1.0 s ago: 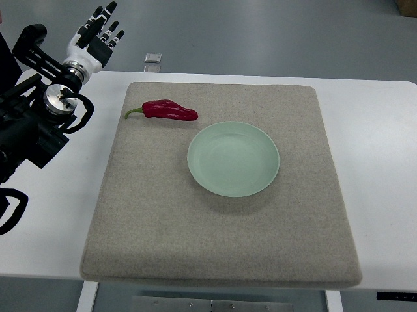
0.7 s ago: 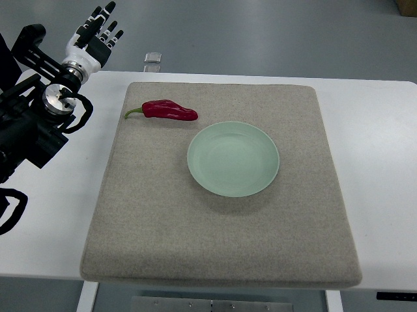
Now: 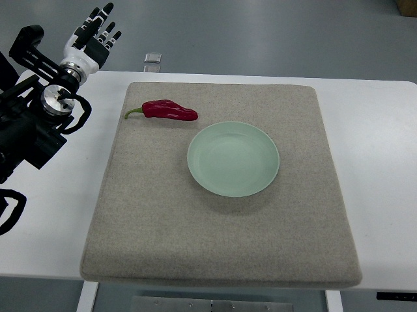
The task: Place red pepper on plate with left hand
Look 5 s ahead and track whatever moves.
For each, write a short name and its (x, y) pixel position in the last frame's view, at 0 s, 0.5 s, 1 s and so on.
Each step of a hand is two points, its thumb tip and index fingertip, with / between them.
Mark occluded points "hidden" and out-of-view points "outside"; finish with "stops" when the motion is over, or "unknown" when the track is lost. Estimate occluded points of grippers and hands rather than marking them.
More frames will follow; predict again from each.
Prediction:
red pepper: (167, 111) (167, 111) (167, 111) (167, 111) (167, 111) (167, 111) (167, 111) (172, 108) (178, 106) (192, 106) (234, 119)
left robot hand: (111, 4)/(98, 8) (115, 3)/(102, 5) (134, 16)/(117, 8) (153, 49)/(143, 27) (172, 83)/(168, 46) (171, 113)/(182, 73) (163, 122)/(182, 85) (167, 118)/(184, 89) (175, 112)/(188, 92) (190, 110)/(201, 97) (230, 124)/(242, 111)

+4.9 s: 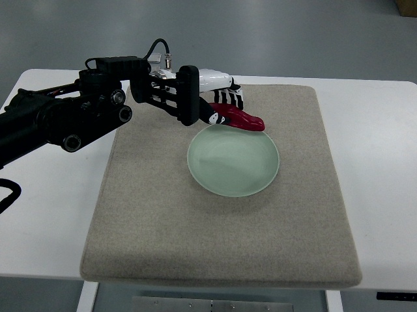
red pepper: (233, 116) (238, 131) (236, 135) (236, 136) (236, 140) stops
left robot hand: (229, 122)/(241, 108) (234, 137)/(247, 124) (233, 140)/(247, 128) (227, 137)/(244, 122) (206, 123)/(224, 99) (183, 102)/(198, 63) (162, 61)/(156, 19) (150, 24)/(121, 4) (144, 13)/(121, 4) (121, 4)/(110, 1) (116, 12)/(119, 0)

